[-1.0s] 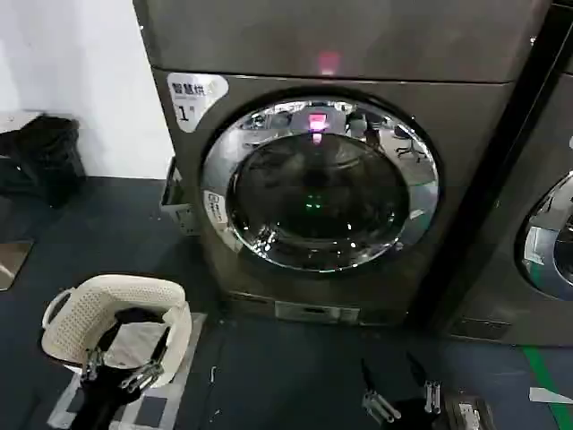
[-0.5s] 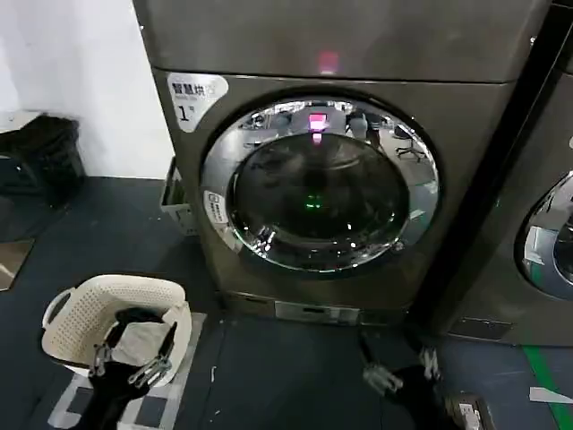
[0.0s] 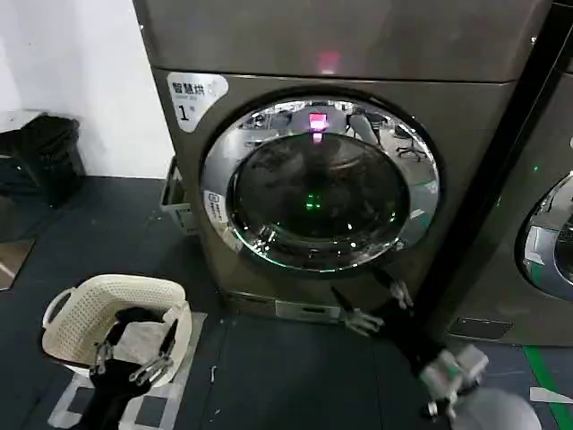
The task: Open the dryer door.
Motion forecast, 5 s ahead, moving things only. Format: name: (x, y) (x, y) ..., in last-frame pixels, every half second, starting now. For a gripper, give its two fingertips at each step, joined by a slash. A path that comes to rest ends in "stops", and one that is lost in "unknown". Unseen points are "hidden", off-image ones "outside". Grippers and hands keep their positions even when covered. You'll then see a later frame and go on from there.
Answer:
round chrome-rimmed dryer door: (320, 185) (320, 185) (320, 185) (319, 186) (318, 187) (316, 199) (313, 213) (316, 233) (327, 256) (340, 273) (354, 288)
left gripper: (121, 320)/(177, 320) (131, 319)/(182, 320) (137, 320)/(185, 323) (142, 319)/(190, 323) (147, 318)/(195, 323) (125, 292)/(167, 299) (96, 259)/(132, 271) (129, 233)/(159, 248) (183, 218)/(208, 240) (246, 222)/(264, 253) (305, 250)/(316, 289)
right gripper: (331, 287)/(372, 269) (281, 254)/(318, 232) (237, 242)/(270, 220) (218, 242)/(248, 216) (205, 243)/(232, 214) (202, 274)/(227, 235) (201, 313)/(224, 262) (234, 355)/(242, 299) (285, 390)/(273, 332) (370, 353)/(387, 305) outside

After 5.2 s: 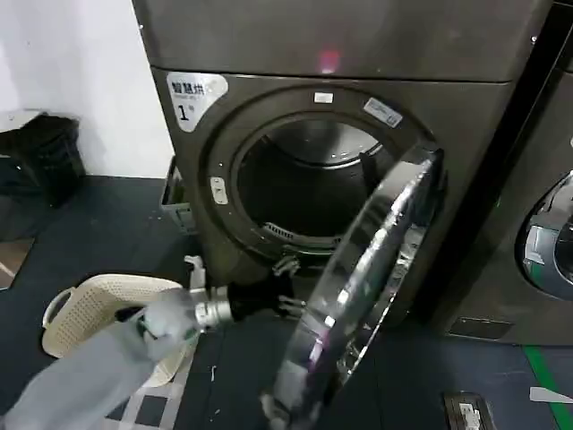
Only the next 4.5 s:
round chrome-rimmed dryer door: (360, 294) (473, 318) (510, 309) (532, 285) (542, 266) stops
left gripper: (327, 266)/(336, 309) (389, 267)/(405, 317) (436, 271)/(457, 320) (468, 263)/(489, 308) (446, 229)/(466, 273) (372, 211)/(390, 251) (281, 221)/(297, 257) (190, 262)/(196, 300) (130, 282)/(126, 321) (116, 284)/(111, 322)

